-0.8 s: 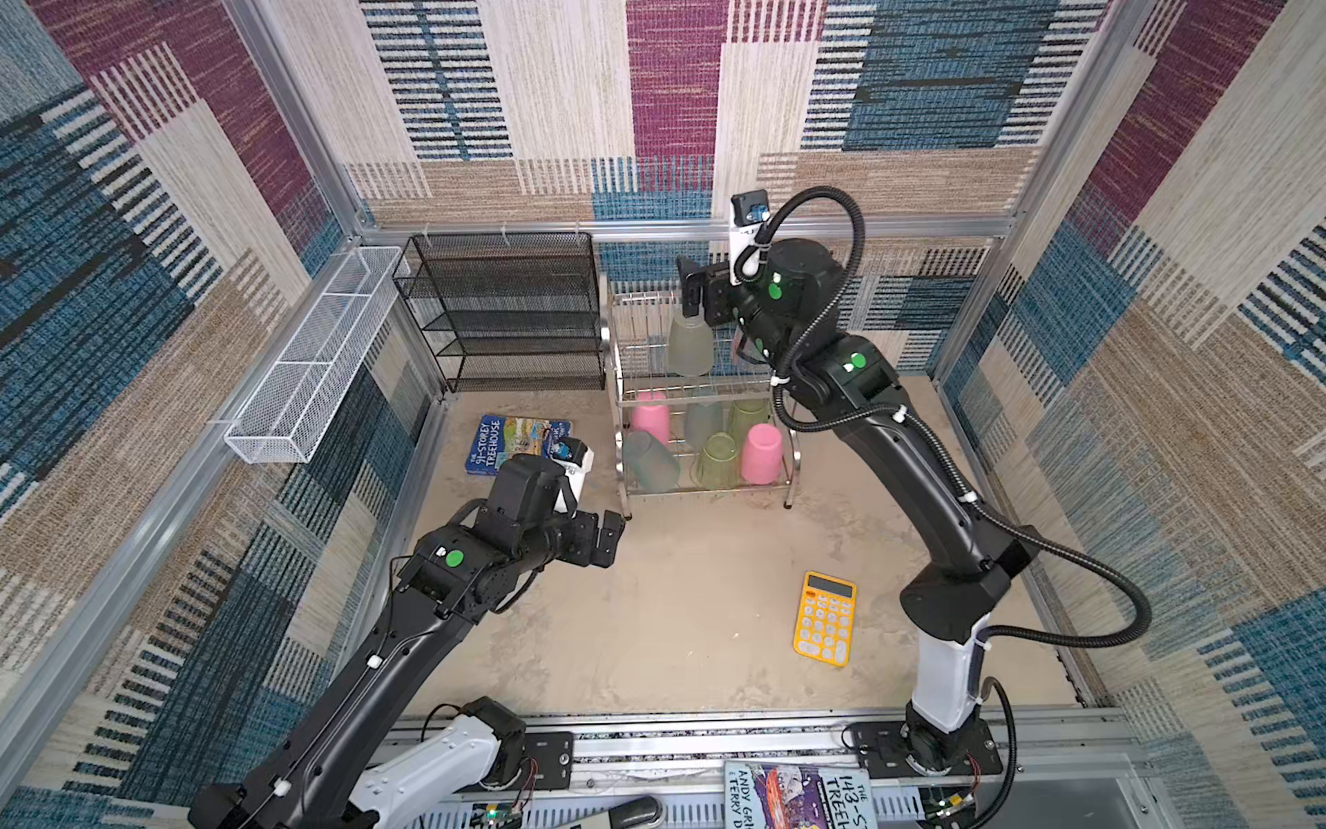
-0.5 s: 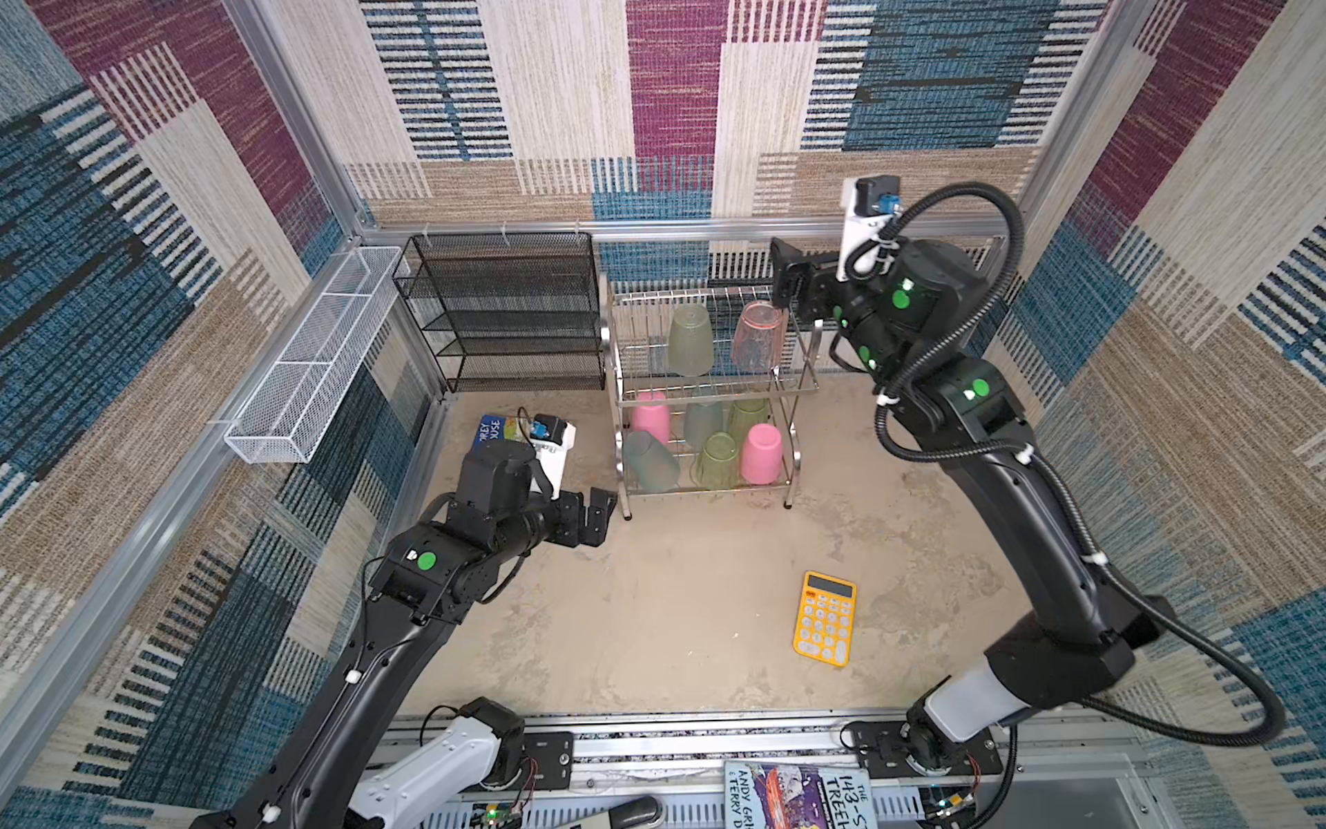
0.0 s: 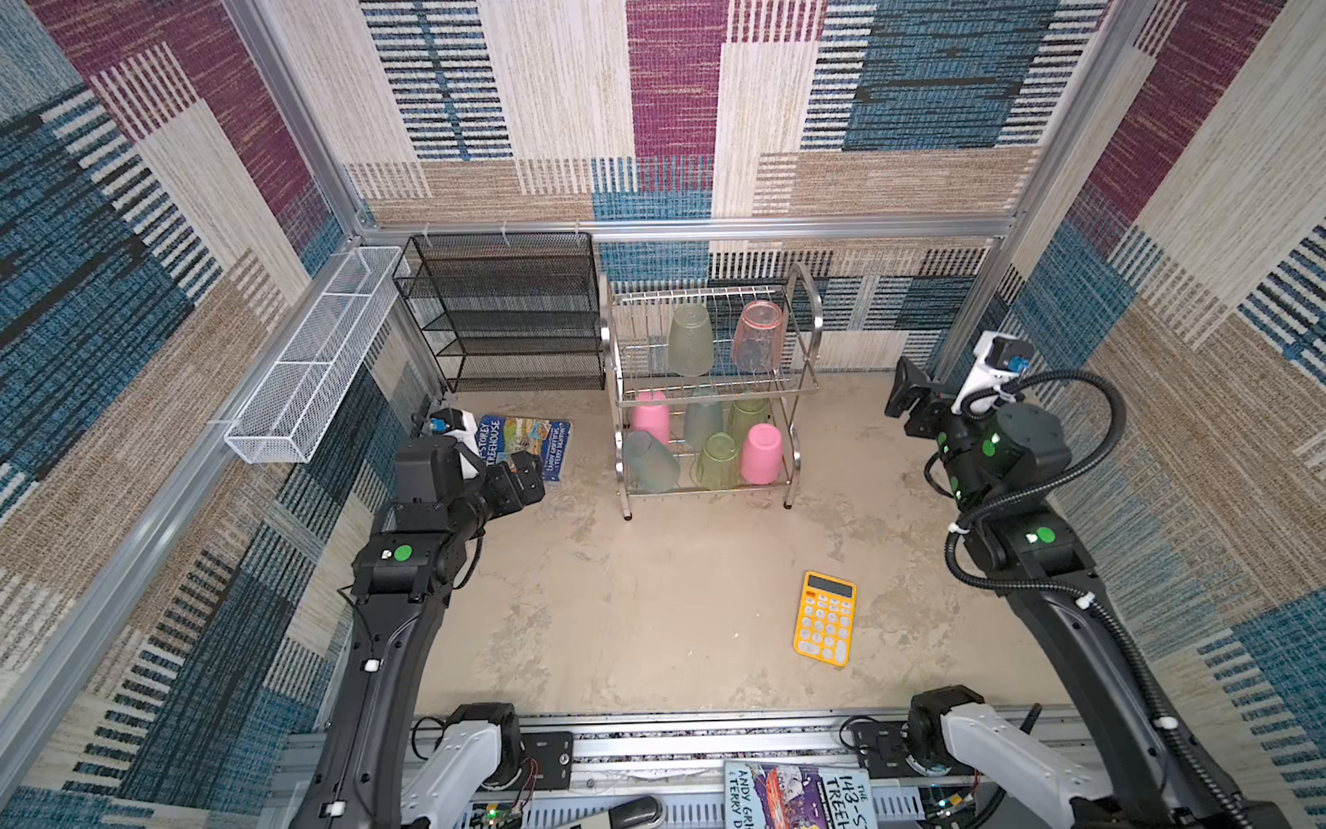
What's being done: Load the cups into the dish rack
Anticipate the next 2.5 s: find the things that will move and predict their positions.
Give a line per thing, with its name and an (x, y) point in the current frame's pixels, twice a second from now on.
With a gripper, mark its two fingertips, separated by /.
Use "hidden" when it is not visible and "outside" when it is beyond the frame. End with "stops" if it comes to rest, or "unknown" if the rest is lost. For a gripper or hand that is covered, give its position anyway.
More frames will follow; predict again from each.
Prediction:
robot's left gripper: (484, 479)/(540, 461) (479, 511)/(531, 490) (481, 520)/(532, 504) (479, 515)/(529, 502) (496, 497)/(547, 491) (494, 500)/(545, 494)
robot's right gripper: (901, 361)/(970, 371) (874, 462)/(931, 474) (856, 480)/(911, 486) stops

